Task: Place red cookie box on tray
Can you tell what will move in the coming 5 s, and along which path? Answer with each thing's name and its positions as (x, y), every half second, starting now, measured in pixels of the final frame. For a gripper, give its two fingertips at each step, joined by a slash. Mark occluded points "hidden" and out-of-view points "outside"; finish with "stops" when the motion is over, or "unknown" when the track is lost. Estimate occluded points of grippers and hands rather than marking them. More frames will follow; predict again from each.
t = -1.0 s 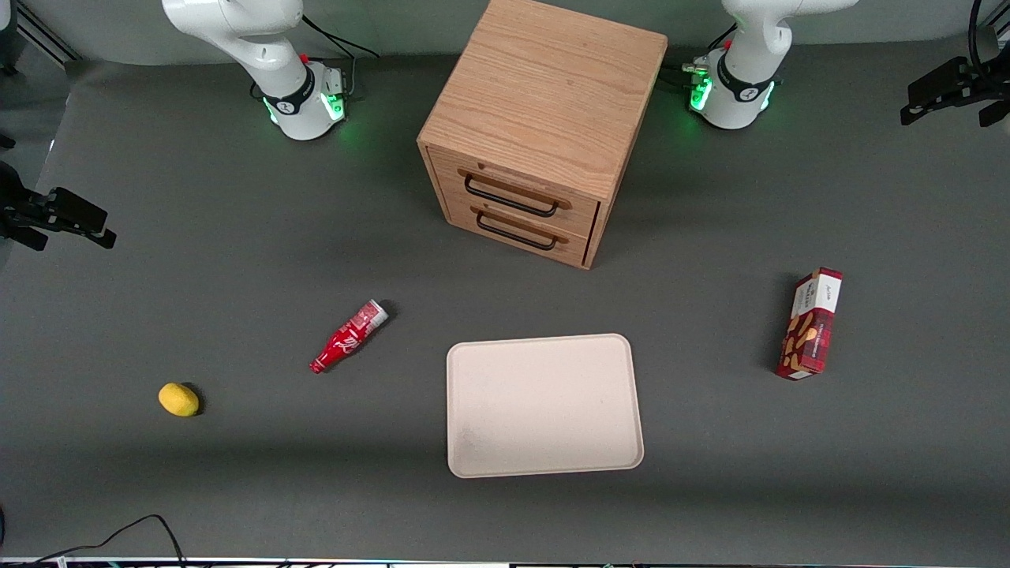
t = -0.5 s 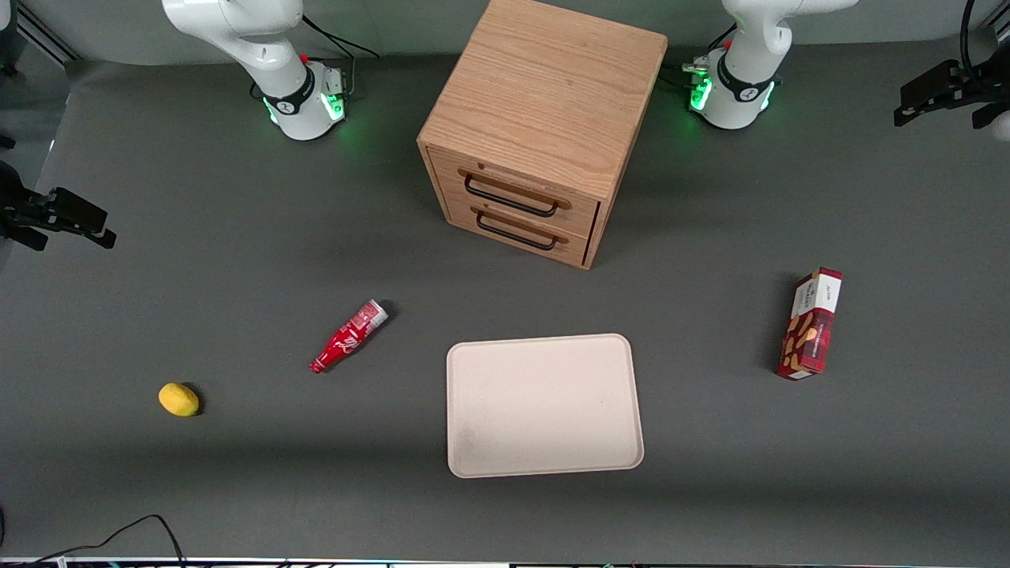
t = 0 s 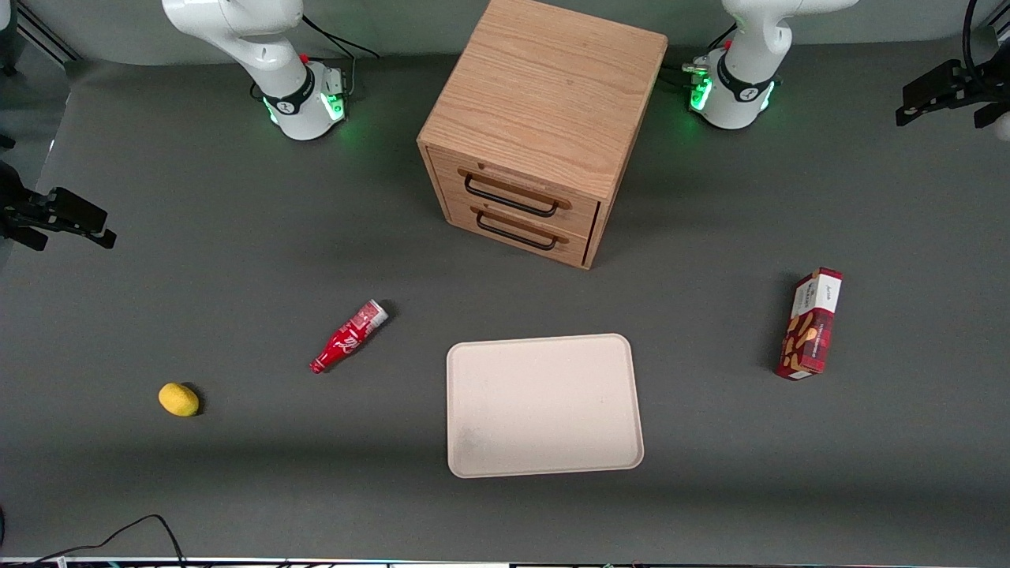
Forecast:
red cookie box: (810, 323) (810, 323) (810, 323) (810, 323) (810, 323) (810, 323) (810, 323) (811, 324) (817, 325) (770, 330) (717, 336)
gripper: (899, 120)/(972, 121) (900, 120)/(973, 121) (918, 142)/(992, 147) (866, 245)/(922, 261) (818, 284)/(864, 301) (799, 301)/(842, 317) (790, 310)/(832, 325) (798, 316)/(815, 322) (807, 318)/(818, 322) (872, 298)/(886, 303) (805, 269)/(821, 270)

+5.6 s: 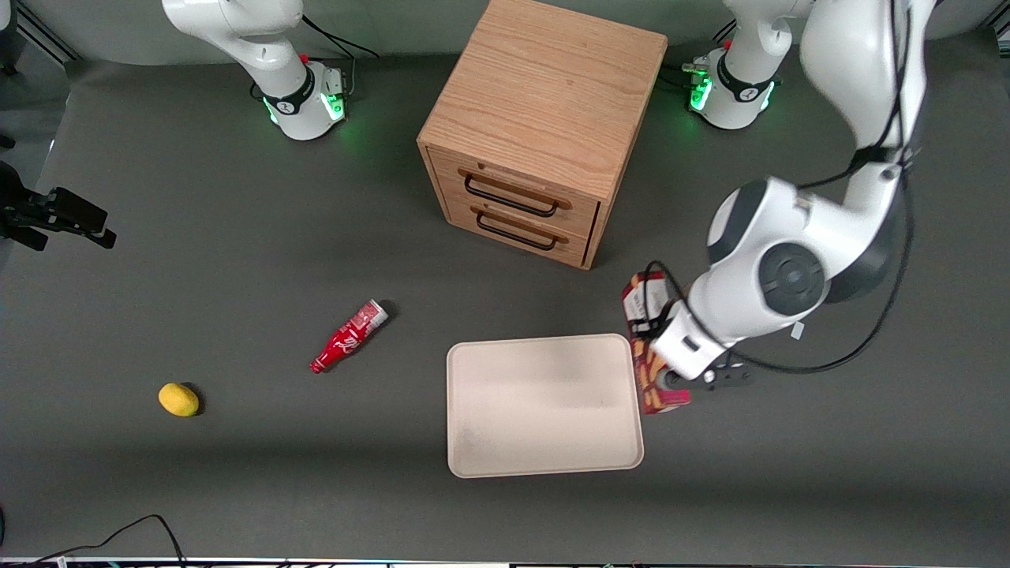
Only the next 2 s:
red cookie box: (656, 342) (638, 368) (623, 388) stops
gripper: (644, 339)/(658, 338) (615, 379)/(627, 378) (617, 383)/(629, 382) (603, 387)/(645, 383) (626, 391)/(674, 382)

